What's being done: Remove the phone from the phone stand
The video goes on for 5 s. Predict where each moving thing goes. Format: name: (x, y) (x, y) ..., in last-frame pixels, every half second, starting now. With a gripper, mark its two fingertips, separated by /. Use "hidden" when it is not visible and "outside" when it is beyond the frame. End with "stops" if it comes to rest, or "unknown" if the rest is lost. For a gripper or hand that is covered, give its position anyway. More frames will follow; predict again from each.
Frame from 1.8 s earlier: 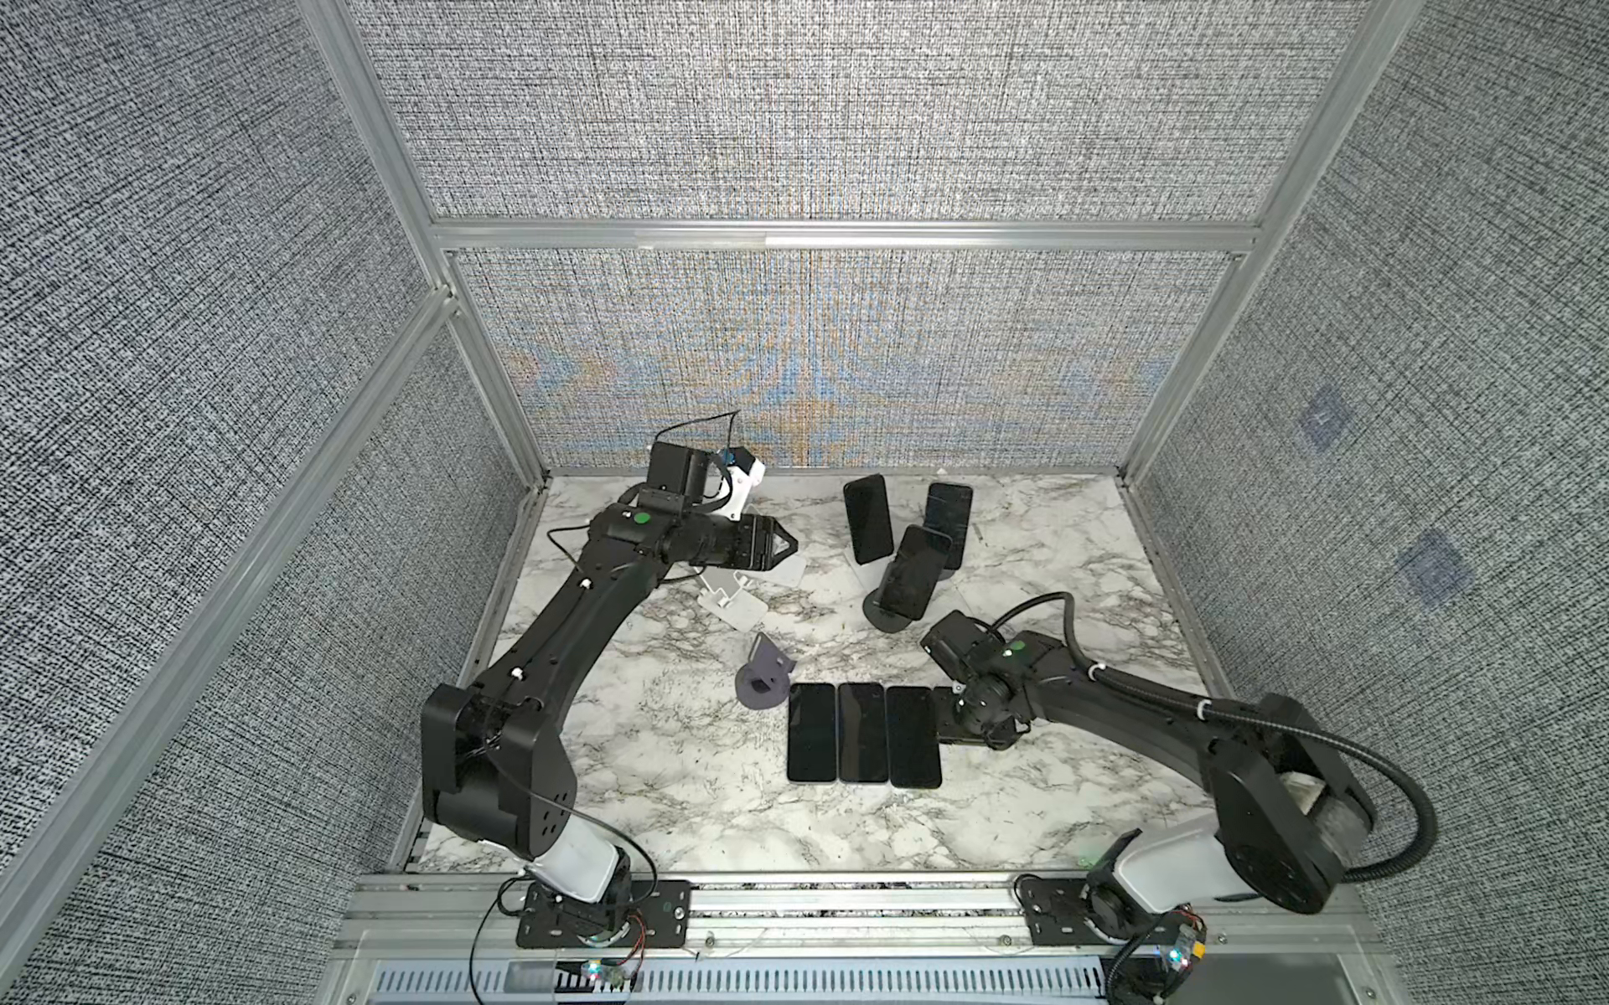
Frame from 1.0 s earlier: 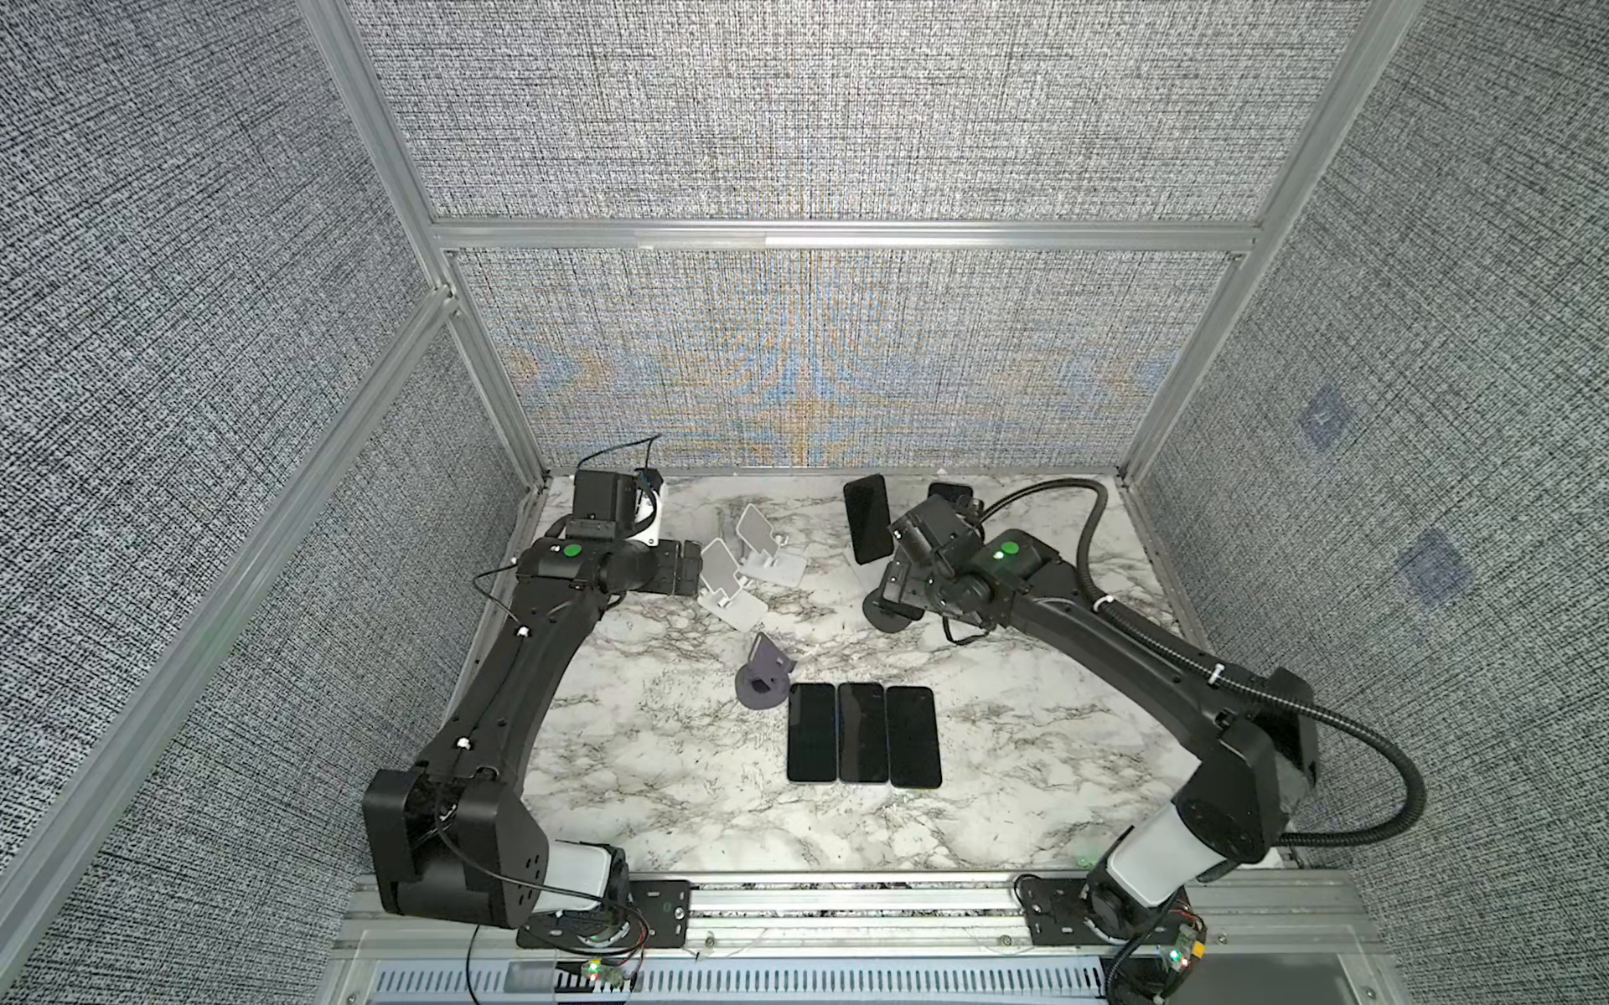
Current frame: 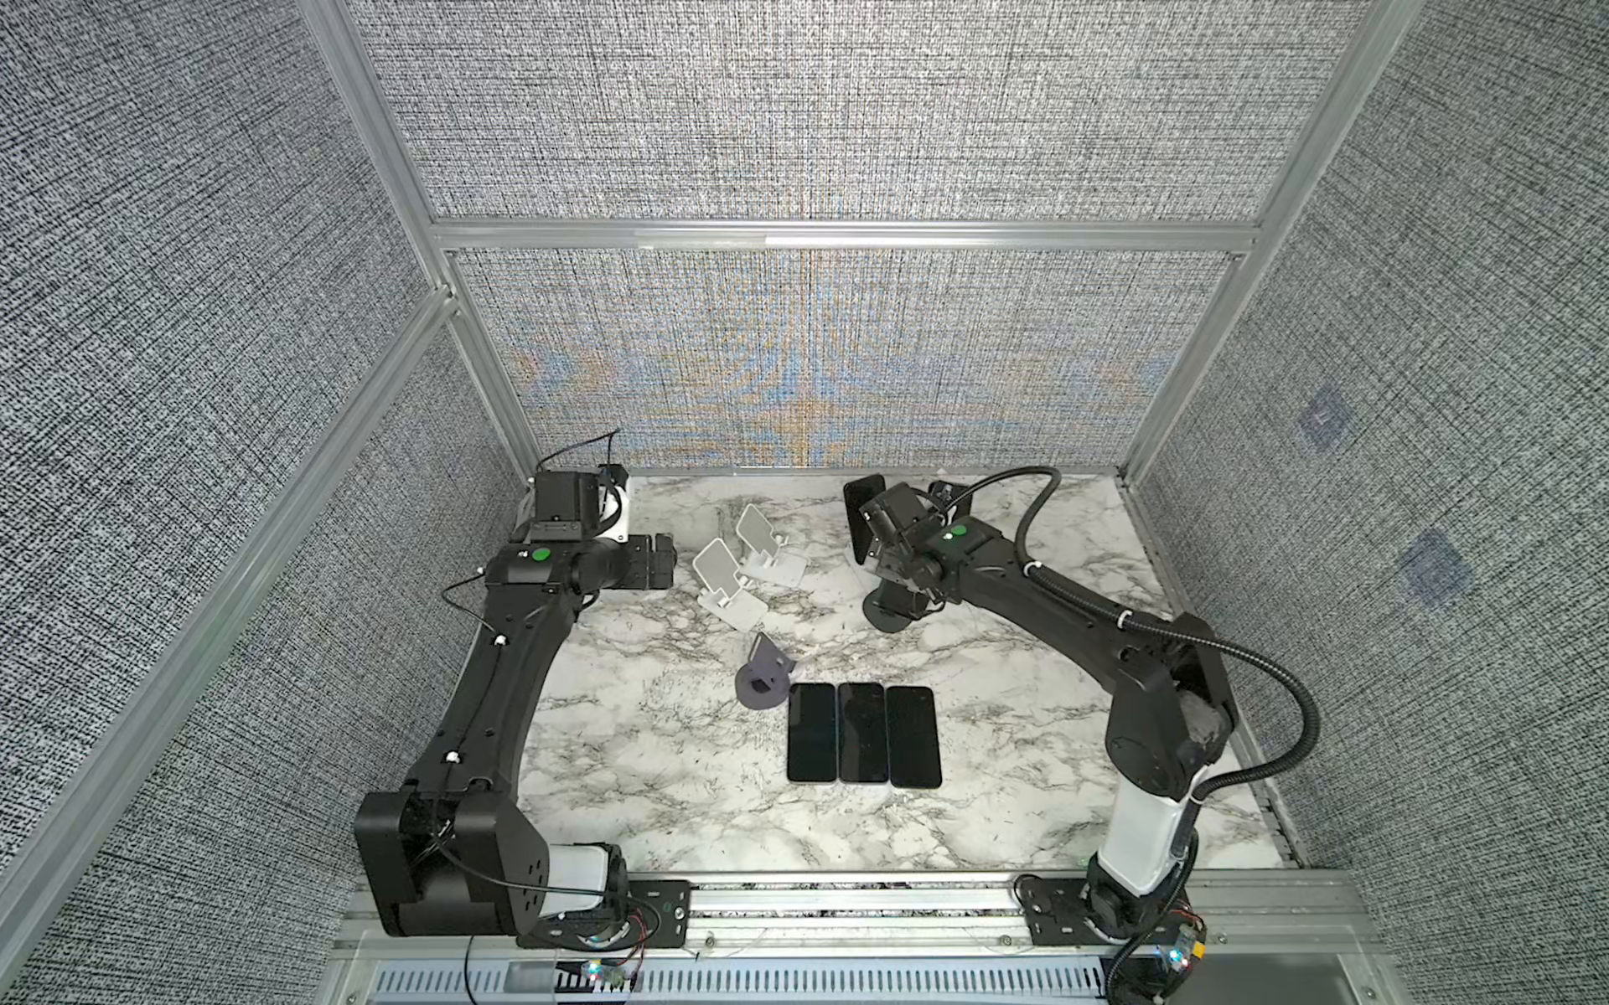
black phone: (913, 570) (913, 570) (913, 570) (913, 570) (913, 570) (917, 570) (922, 570) (943, 586) (982, 636) (997, 677) (992, 709)
robot's right gripper: (887, 551)/(946, 573) (886, 552)/(942, 570) (887, 552)/(934, 566) (891, 555)/(934, 567) (894, 555)/(932, 566) (899, 554)/(935, 564) (906, 550)/(942, 560) (924, 563)/(963, 573) (962, 612)/(1004, 618) (986, 657)/(1029, 661) (961, 691)/(1001, 691)

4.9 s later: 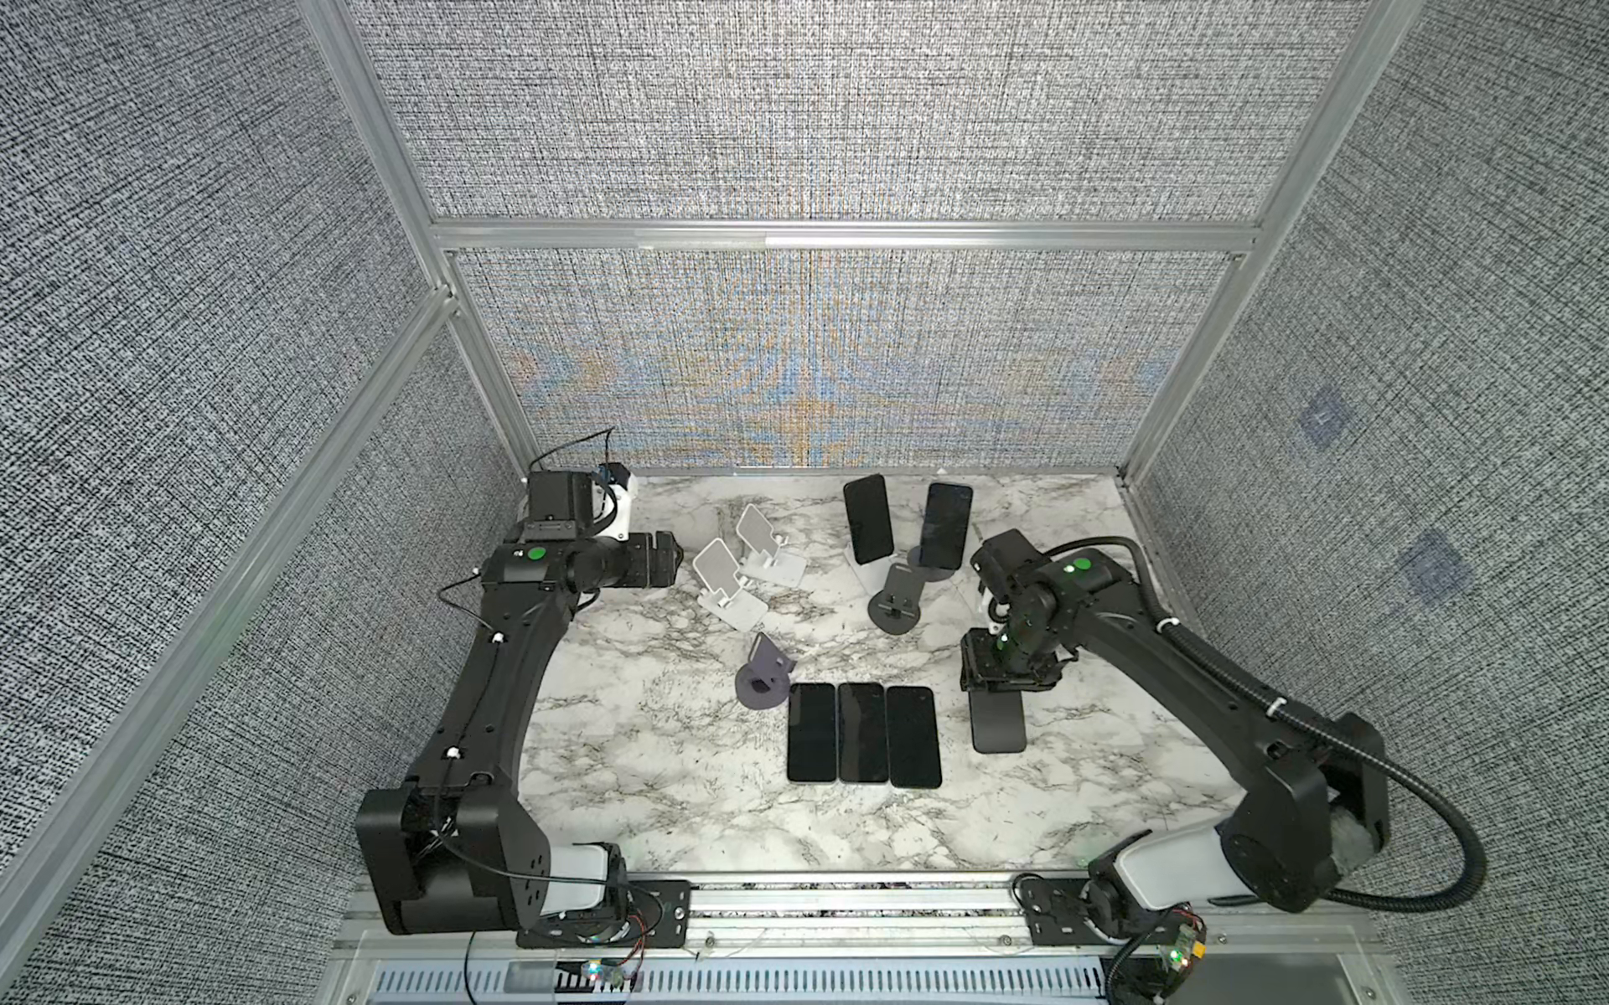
black phone: (996, 706) (978, 722) (968, 735) stops
robot's right gripper: (965, 685)/(1006, 686) (954, 712)/(993, 713) (941, 727)/(979, 728) (940, 735)/(982, 737) (935, 732)/(980, 735) (988, 735)/(1027, 741) (998, 753)/(1027, 758) (987, 750)/(1016, 755) (988, 716)/(1036, 723) (986, 631)/(1048, 634) (946, 571)/(1002, 558)

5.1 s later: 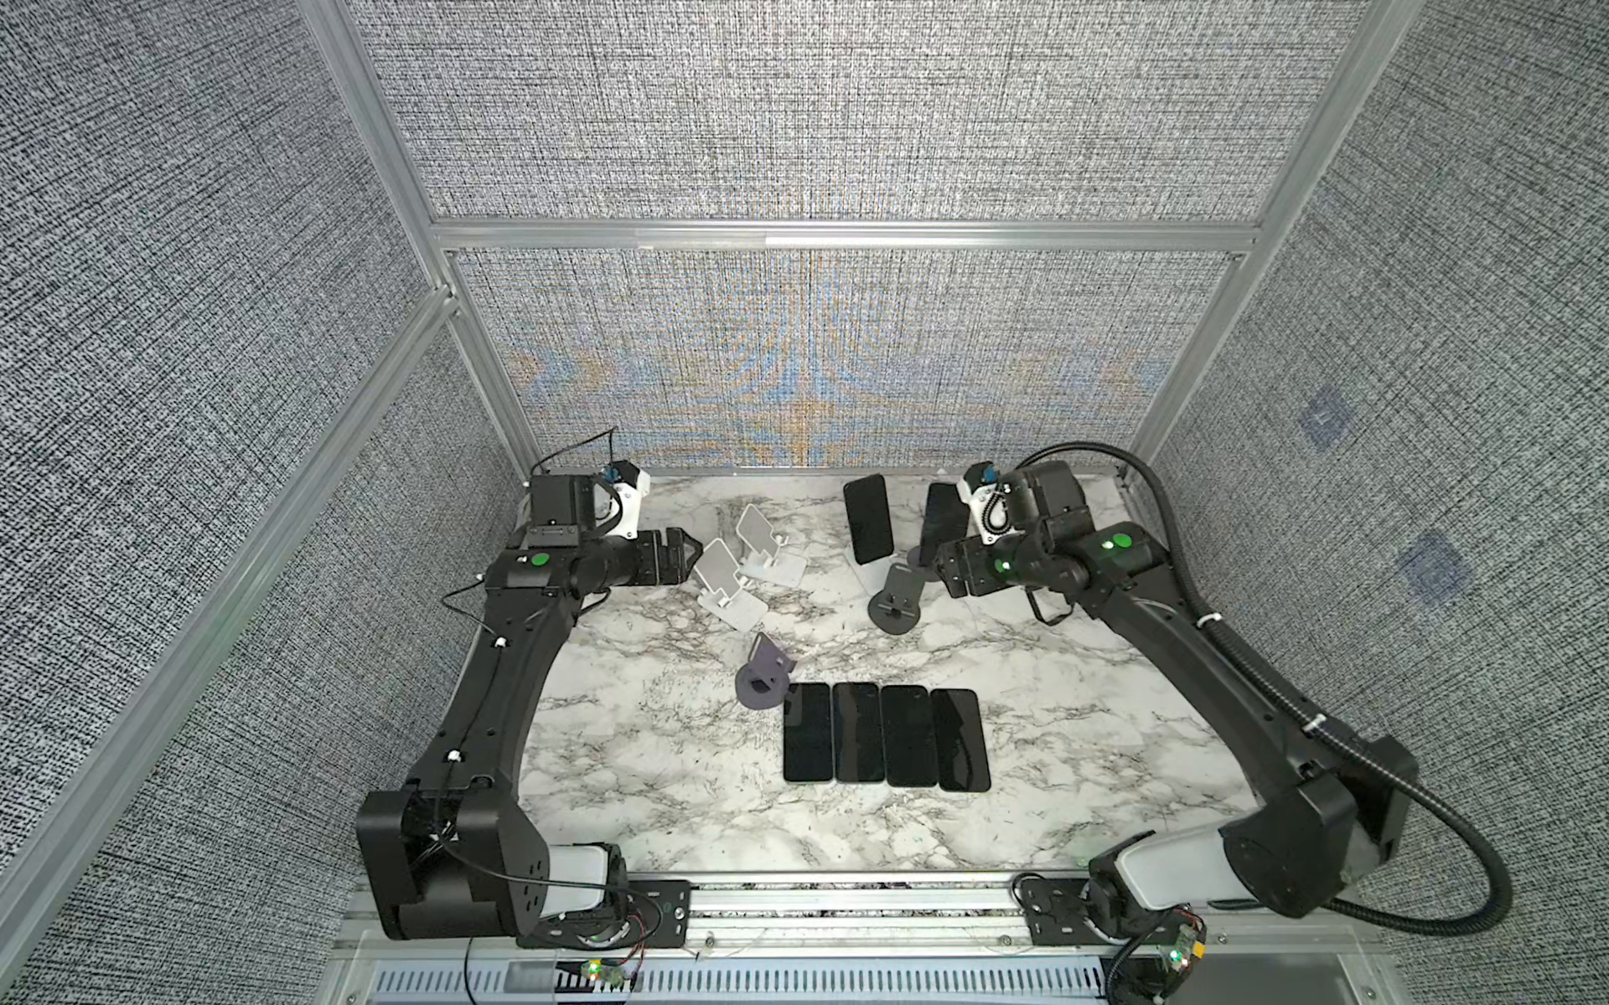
black phone: (867, 518) (867, 518) (867, 518) (867, 518) (867, 518) (867, 518) (870, 518) (871, 513) (878, 505) (907, 513) (955, 558)
robot's right gripper: (936, 566)/(989, 551) (891, 543)/(938, 525) (862, 538)/(907, 520) (849, 527)/(893, 511) (844, 522)/(888, 508) (845, 520)/(884, 508) (848, 519)/(881, 509) (850, 515)/(881, 506) (852, 502)/(885, 493) (877, 505)/(913, 497) (929, 555)/(969, 548)

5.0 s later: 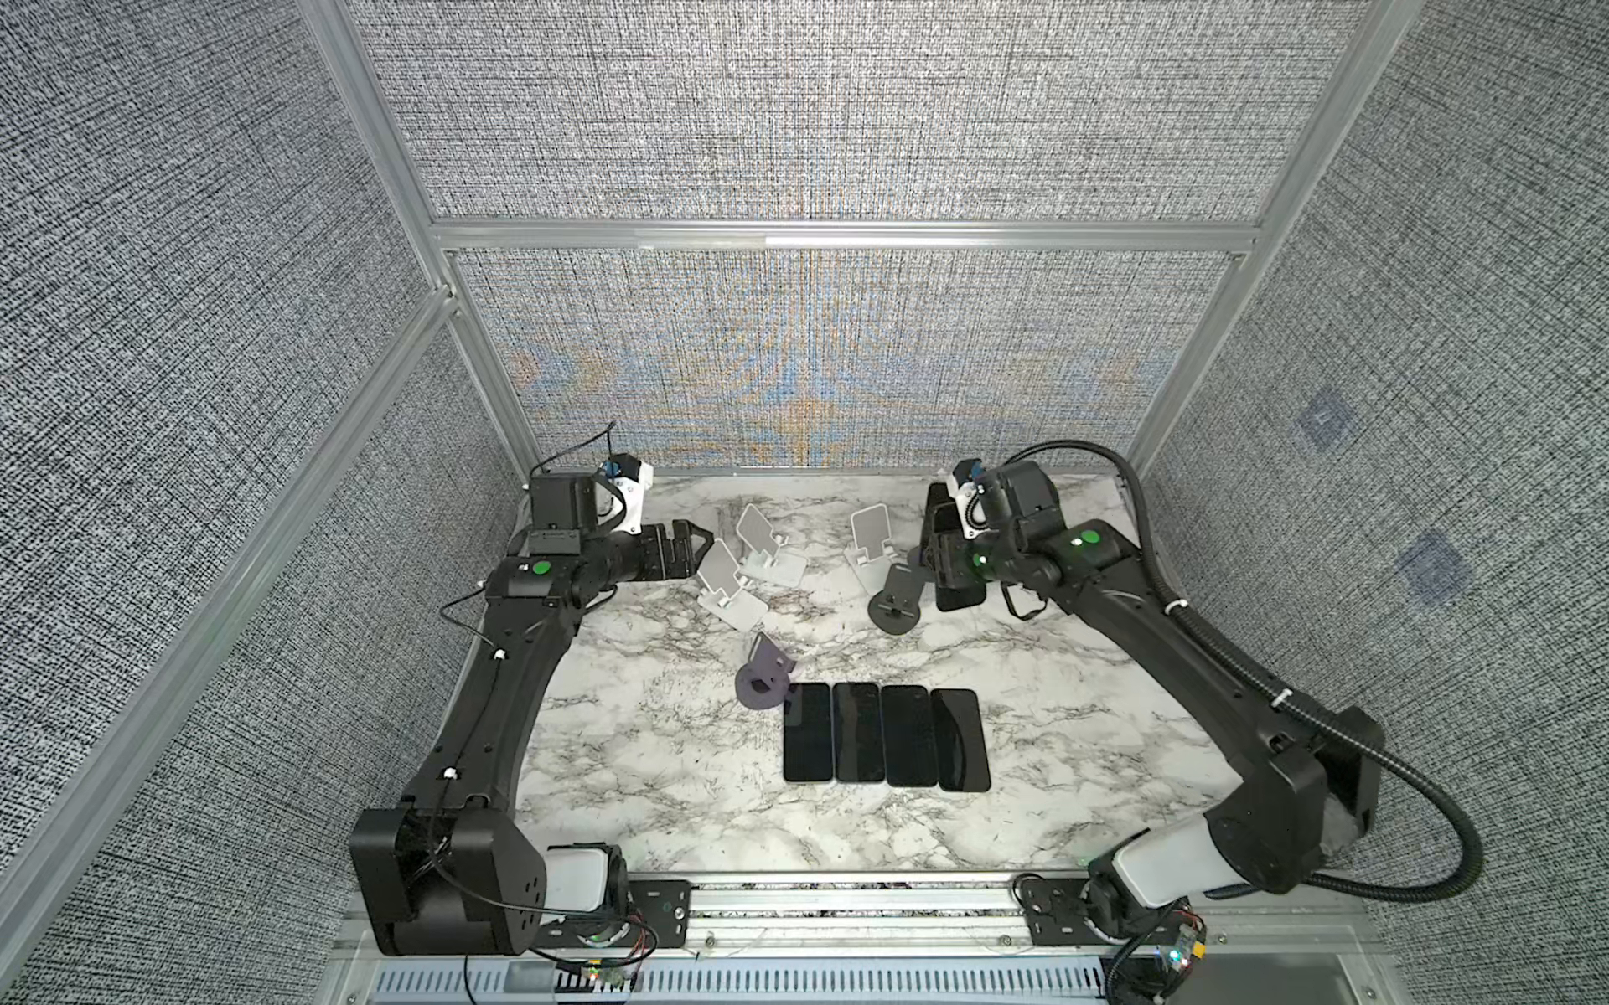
black phone: (955, 558) (1008, 623) (1021, 701) (1014, 721) (1008, 726) stops
robot's right gripper: (929, 555)/(969, 548) (979, 624)/(1021, 619) (991, 701)/(1033, 699) (987, 726)/(1028, 726) (982, 726)/(1022, 727) (981, 732)/(1021, 735) (984, 735)/(1026, 736) (984, 737)/(1029, 739) (982, 724)/(1027, 725) (994, 688)/(1041, 690) (1019, 633)/(1072, 636)

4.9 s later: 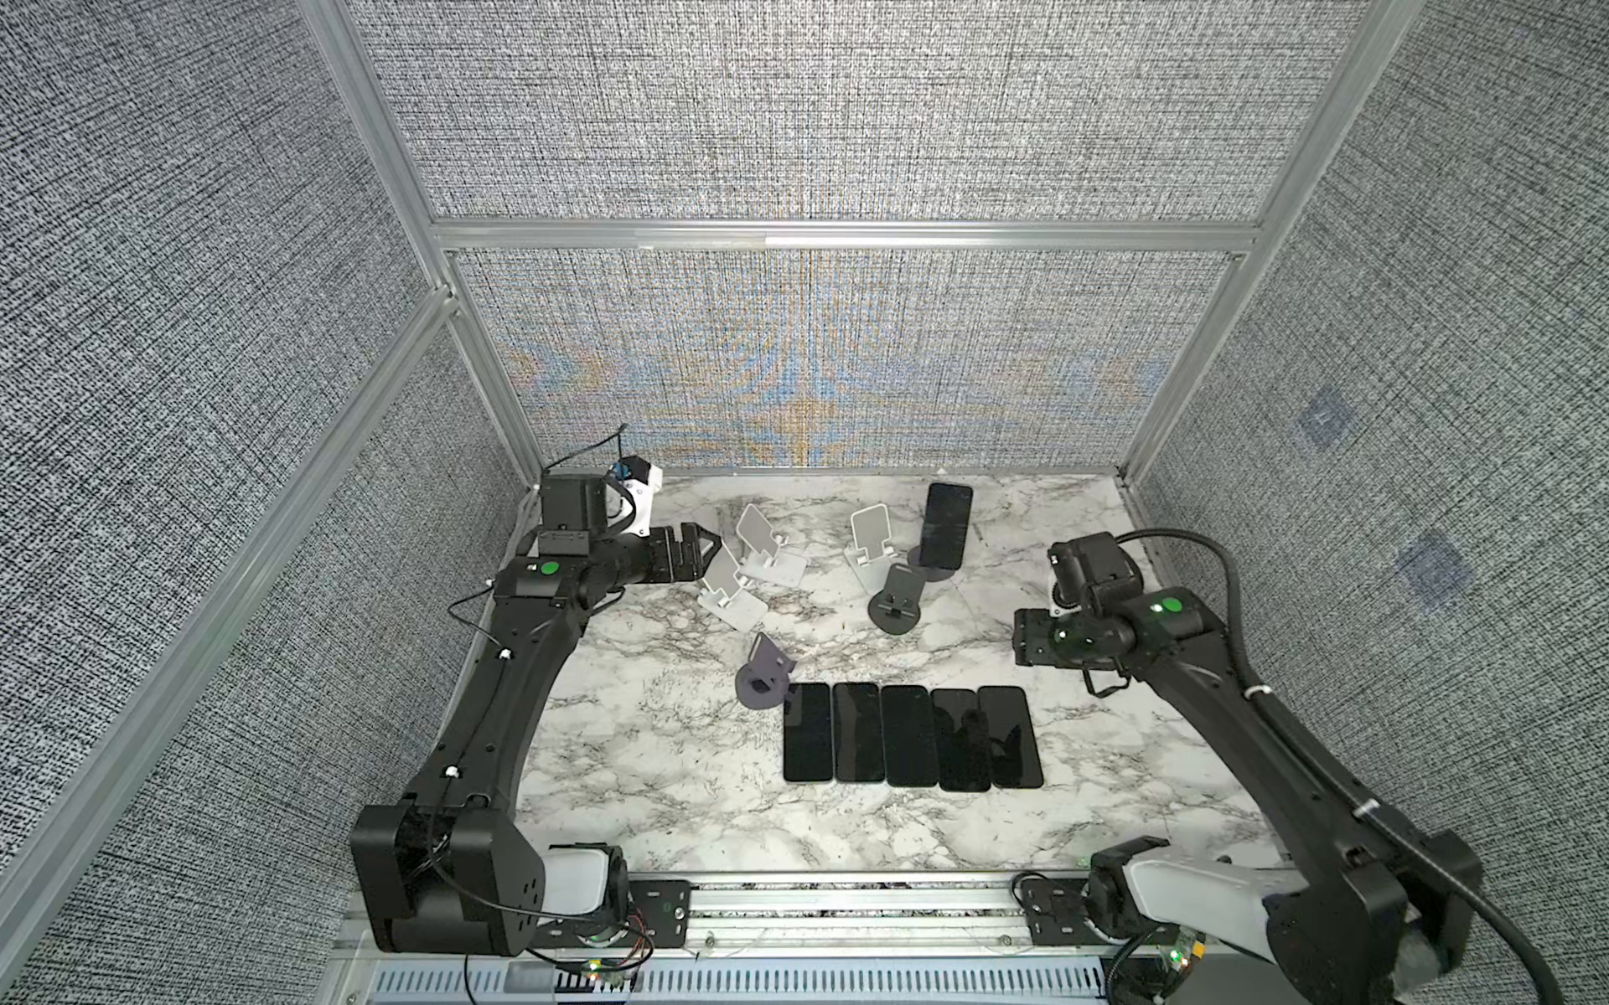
black phone: (945, 525) (945, 525) (945, 525) (945, 525) (945, 525) (945, 525) (945, 525) (945, 525) (947, 524) (952, 519) (976, 539)
robot's right gripper: (1015, 642)/(1066, 645) (991, 588)/(1048, 588) (937, 532)/(1005, 536) (929, 531)/(980, 534) (912, 525)/(971, 529) (914, 524)/(971, 528) (916, 525)/(969, 531) (920, 525)/(965, 531) (930, 521)/(965, 527) (932, 516)/(965, 521) (954, 521)/(990, 525)

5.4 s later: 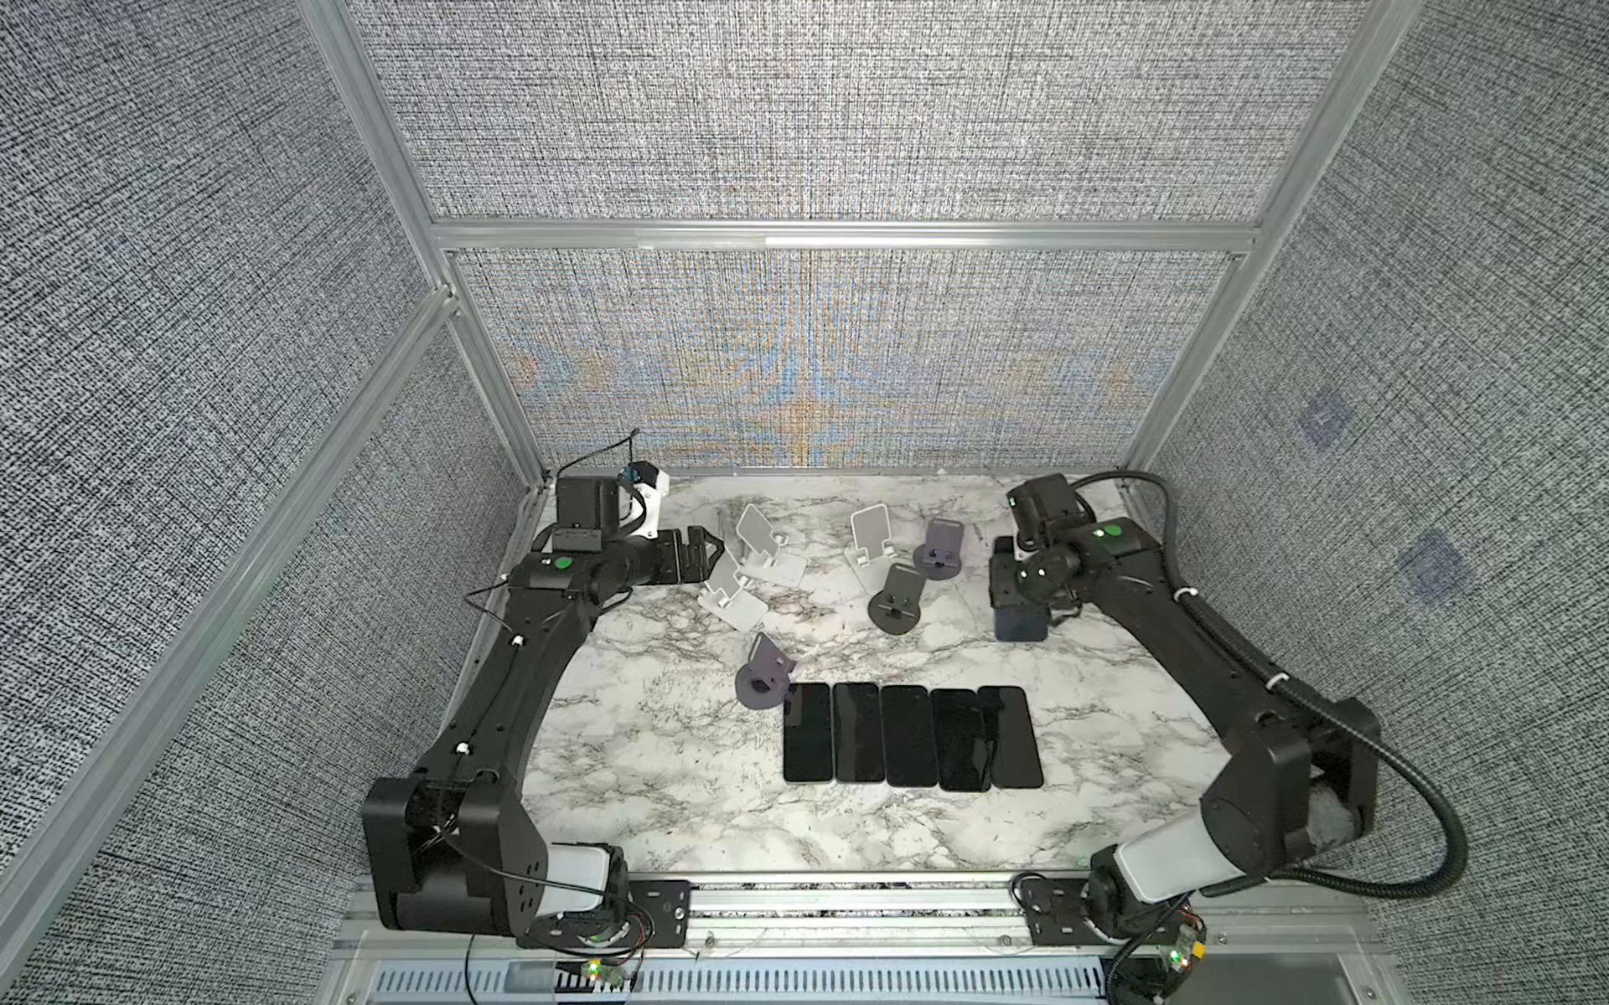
black phone: (1018, 588) (1066, 678) (1071, 709) (1064, 718) (1060, 721) stops
robot's left gripper: (667, 549)/(721, 547) (671, 549)/(724, 546) (672, 548)/(725, 546) (671, 547)/(724, 545) (671, 547)/(724, 545) (670, 546)/(723, 544) (670, 546)/(723, 544) (670, 546)/(723, 544) (659, 548)/(716, 548) (601, 612)/(666, 602) (566, 624)/(630, 611)
robot's right gripper: (995, 590)/(1035, 591) (1049, 688)/(1093, 688) (1045, 718)/(1086, 719) (1037, 723)/(1081, 723) (1045, 710)/(1099, 713) (1097, 683)/(1104, 684) (1080, 706)/(1086, 707) (1078, 724)/(1084, 726) (1068, 638)/(1114, 652) (1018, 619)/(1081, 620) (998, 619)/(1058, 615)

